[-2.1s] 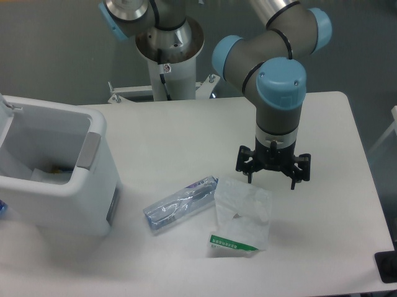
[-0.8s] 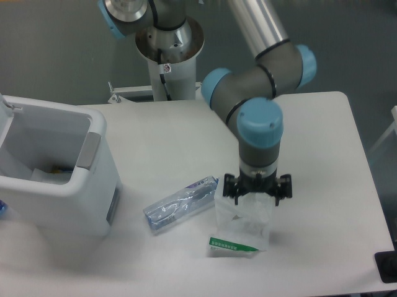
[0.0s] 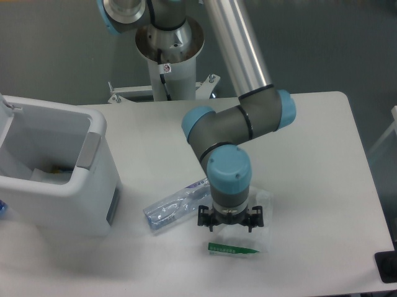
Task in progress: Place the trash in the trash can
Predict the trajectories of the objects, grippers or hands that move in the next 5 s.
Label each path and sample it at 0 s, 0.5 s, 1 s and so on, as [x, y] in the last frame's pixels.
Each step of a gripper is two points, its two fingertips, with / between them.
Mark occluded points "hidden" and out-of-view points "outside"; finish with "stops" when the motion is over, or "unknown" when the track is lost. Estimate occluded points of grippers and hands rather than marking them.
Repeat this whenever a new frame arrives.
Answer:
white plastic bag with green stripe: [241, 218] [241, 218] [241, 218] [240, 219] [239, 220] [237, 225] [237, 236] [219, 232] [175, 214] [115, 183] [59, 153]
gripper: [256, 225]/[221, 225] [248, 227]/[214, 226] [247, 219]/[215, 219] [246, 214]/[215, 214] [234, 214]/[231, 214] [234, 215]/[234, 215] [242, 218]/[242, 218] [239, 212]/[239, 212] [196, 194]/[196, 194] [139, 165]/[139, 165] [87, 138]/[87, 138]

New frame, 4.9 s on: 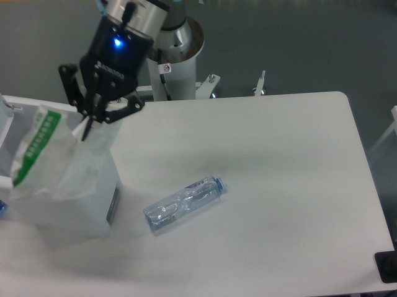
white plastic bag with green stripe: [61, 156] [42, 129] [35, 127] [46, 152] hidden hidden hidden hidden hidden hidden hidden
gripper: [89, 141]/[89, 141] [68, 114]/[68, 114] [56, 117]/[56, 117] [79, 133]/[45, 112] [95, 134]/[51, 109] [182, 153]/[137, 136] [216, 189]/[172, 174] [238, 206]/[197, 197] [226, 218]/[189, 204] [201, 216]/[172, 195] [191, 221]/[164, 200]

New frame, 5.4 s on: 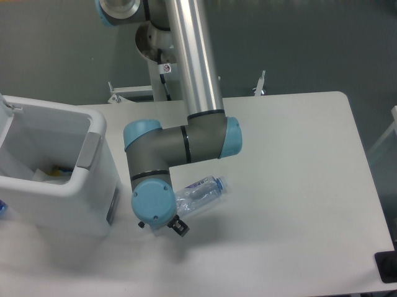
clear plastic bottle: [184, 204] [183, 203] [183, 203] [184, 206] [186, 209] [182, 220] [149, 228] [91, 183] [32, 139] [26, 134] [25, 139]
gripper: [185, 223]/[160, 202] [182, 225]/[157, 204] [179, 226]/[161, 212] [180, 236]/[164, 223] [190, 235]/[172, 222] [193, 241]/[171, 229] [168, 249]/[139, 232] [135, 210]/[103, 187] [44, 157]/[17, 129] [27, 148]/[4, 121] [24, 156]/[3, 129]

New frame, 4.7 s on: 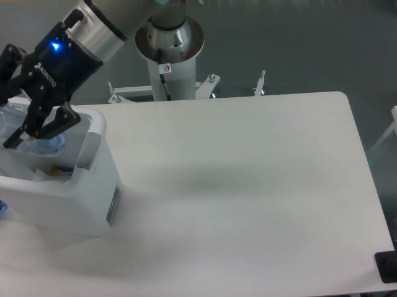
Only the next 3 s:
clear plastic bottle: [24, 132] [26, 144] [30, 170] [28, 168] stops
gripper: [25, 152]/[3, 126] [25, 154]/[4, 127] [36, 149]/[9, 111] [141, 159]/[101, 128] [242, 175]/[199, 154] [292, 177]/[254, 167] [313, 164]/[277, 156]

